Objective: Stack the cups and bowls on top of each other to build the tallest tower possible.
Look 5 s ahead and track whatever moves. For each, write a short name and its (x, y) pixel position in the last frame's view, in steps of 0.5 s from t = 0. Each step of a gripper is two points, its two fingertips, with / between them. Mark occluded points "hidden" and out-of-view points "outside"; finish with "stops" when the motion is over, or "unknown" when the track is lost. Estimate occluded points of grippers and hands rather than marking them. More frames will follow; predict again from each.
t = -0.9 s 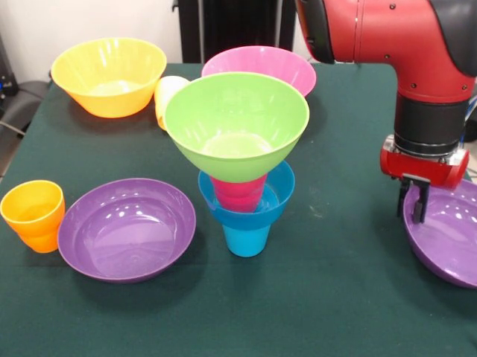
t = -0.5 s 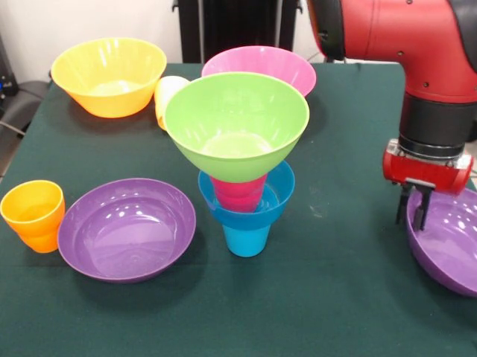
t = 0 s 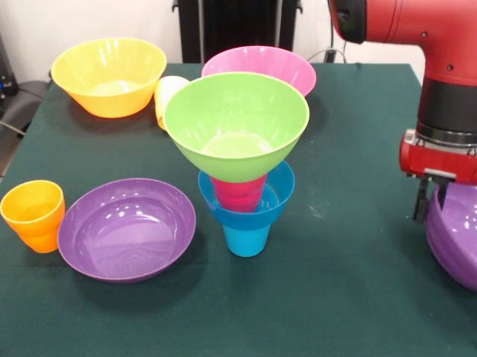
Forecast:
purple bowl: (476, 239) (476, 206) (476, 168) (476, 123) (476, 80) (473, 55) (460, 40) (464, 24) (475, 4) (454, 2) (423, 9)
gripper: (419, 235)/(419, 235) (424, 207)/(424, 207) (415, 165)/(415, 165) (405, 120)/(405, 120) (407, 78)/(407, 78) (412, 53)/(412, 53) (403, 41)/(403, 41) (406, 33)/(406, 33) (422, 10)/(422, 10) outside (365, 14)/(365, 14)

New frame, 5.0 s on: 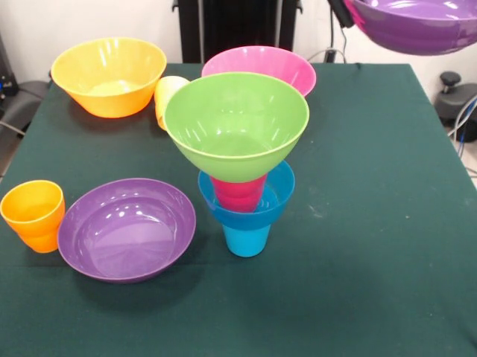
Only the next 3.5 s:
purple bowl: (423, 9) (402, 9) (380, 0) (367, 0) (339, 0) (307, 4) (283, 7) (255, 12)
gripper: (366, 14)/(366, 14) (341, 18)/(341, 18) (320, 1)/(320, 1) (304, 1)/(304, 1) (276, 13)/(276, 13) (246, 20)/(246, 20) (221, 27)/(221, 27) (196, 34)/(196, 34)

